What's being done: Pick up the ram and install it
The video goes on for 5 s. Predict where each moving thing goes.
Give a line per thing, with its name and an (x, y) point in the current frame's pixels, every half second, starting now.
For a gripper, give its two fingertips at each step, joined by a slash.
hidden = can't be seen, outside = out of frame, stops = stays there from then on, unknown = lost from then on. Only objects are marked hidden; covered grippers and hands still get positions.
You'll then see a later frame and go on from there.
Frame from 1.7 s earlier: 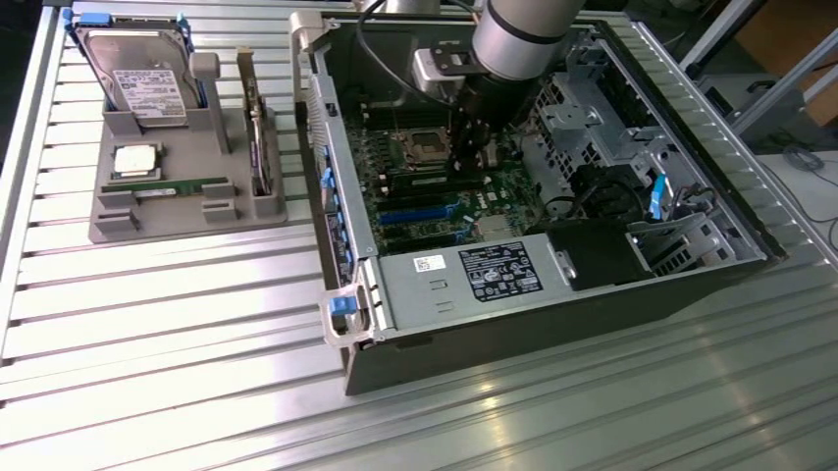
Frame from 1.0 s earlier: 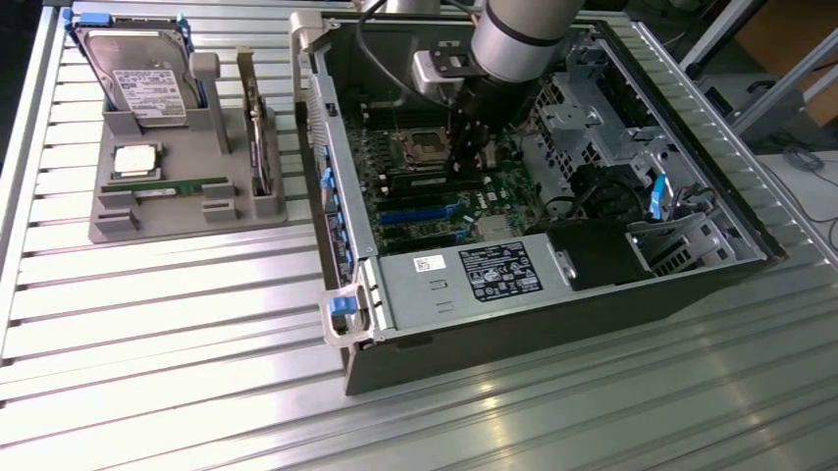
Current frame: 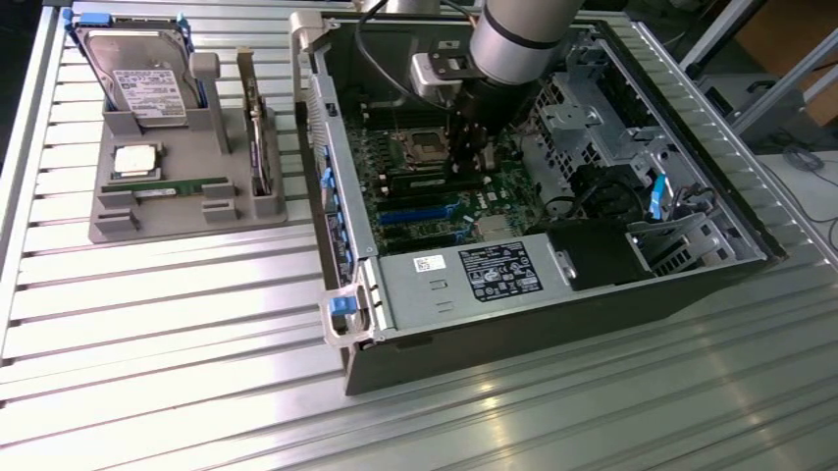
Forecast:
gripper: (442, 257)/(442, 258) (442, 256)/(442, 259) (443, 245)/(444, 250) (465, 248)/(465, 248) (494, 249)/(494, 249) (503, 233)/(503, 233) (492, 229)/(492, 229) (483, 240)/(483, 240) (481, 248)/(481, 248) (479, 257)/(479, 258) (479, 257)/(479, 258)

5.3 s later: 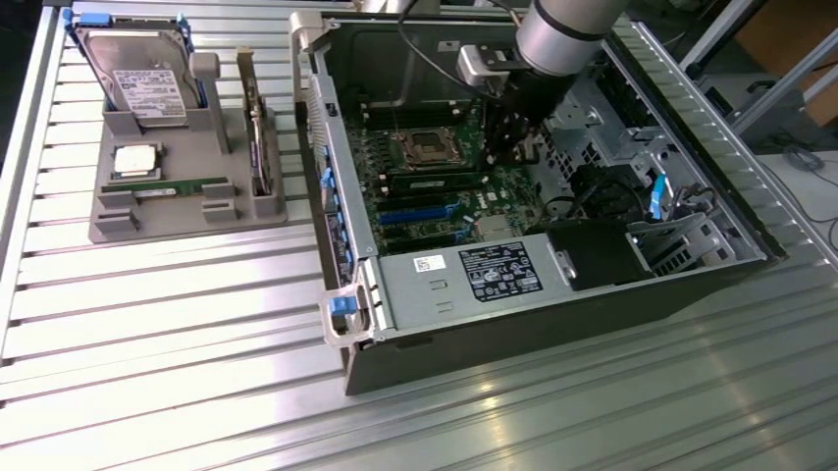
gripper: (480, 253)/(480, 253) (457, 253)/(457, 253) (432, 254)/(432, 254) (402, 256)/(402, 256) (393, 257)/(393, 257) (392, 259)/(392, 259) (398, 253)/(398, 253) (427, 253)/(427, 254) (451, 254)/(451, 254) (475, 254)/(475, 254) (484, 247)/(484, 248)

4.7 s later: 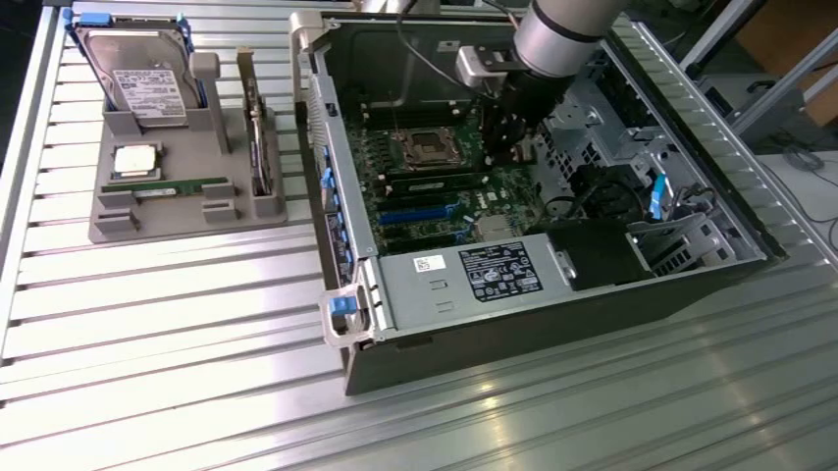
gripper: (480, 252)/(480, 253) (494, 246)/(494, 246) (510, 242)/(510, 242) (524, 238)/(524, 238) (535, 213)/(535, 213) stops

